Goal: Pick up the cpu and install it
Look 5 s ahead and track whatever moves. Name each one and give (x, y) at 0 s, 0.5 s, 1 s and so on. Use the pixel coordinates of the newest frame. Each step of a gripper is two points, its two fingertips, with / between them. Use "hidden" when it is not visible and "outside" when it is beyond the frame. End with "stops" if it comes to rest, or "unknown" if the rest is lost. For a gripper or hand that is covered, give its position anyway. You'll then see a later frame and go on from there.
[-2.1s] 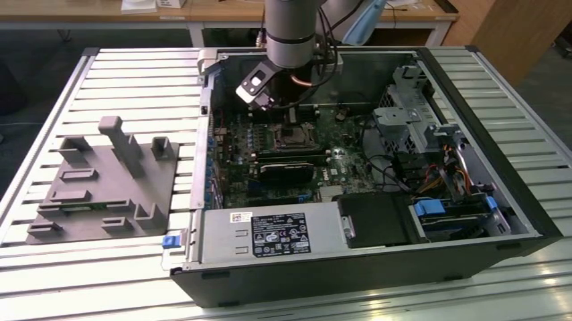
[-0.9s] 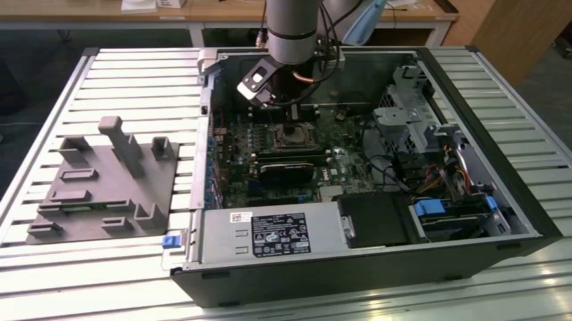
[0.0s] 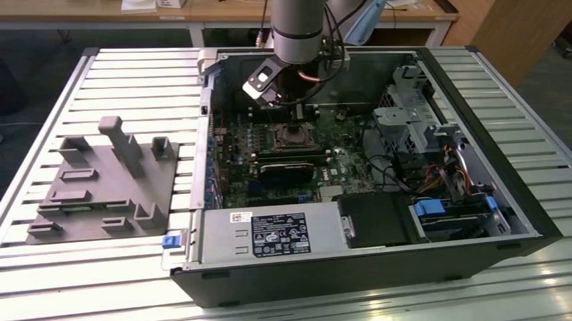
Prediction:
gripper: (295, 144)/(295, 143) (297, 143)/(297, 143) (297, 143)/(297, 143) (297, 143)/(297, 142) (297, 140)/(297, 140) (298, 137)/(298, 137) (298, 132)/(298, 131) (299, 124)/(299, 124) stops

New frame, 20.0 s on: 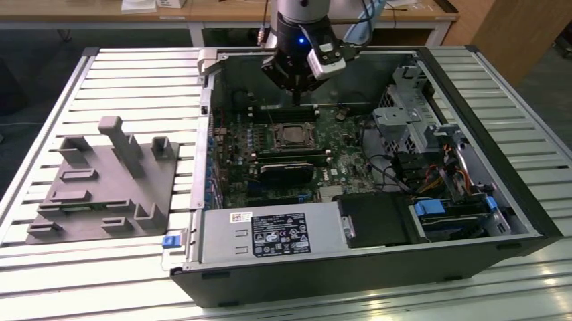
gripper: (297, 118)/(297, 118) (297, 118)/(296, 118) (297, 118)/(296, 118) (294, 118)/(294, 118) (292, 118)/(292, 118) (291, 119)/(291, 119) (290, 119)/(290, 119) (287, 119)/(287, 119) (284, 119)/(284, 119) (283, 120)/(282, 120) (276, 121)/(275, 121)

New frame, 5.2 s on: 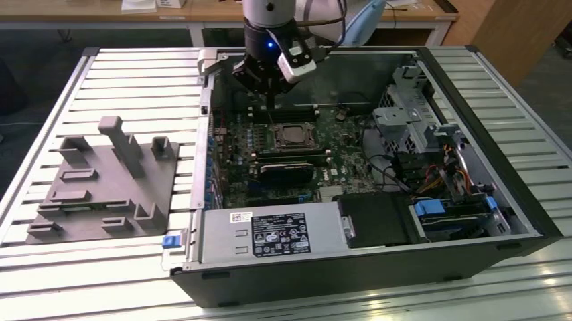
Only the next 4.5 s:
thin metal CPU socket lever: (271, 118) (271, 118) (271, 118) (271, 118) (271, 118) (271, 118) (272, 118) (279, 117) (286, 116) (289, 118)
gripper: (273, 122)/(273, 122) (271, 123)/(270, 123) (267, 124)/(267, 124) (263, 125)/(263, 125) (261, 124)/(260, 124) (260, 121)/(260, 121) (263, 121)/(263, 121) (271, 120)/(271, 120) (280, 120)/(280, 120) (280, 119)/(280, 119)

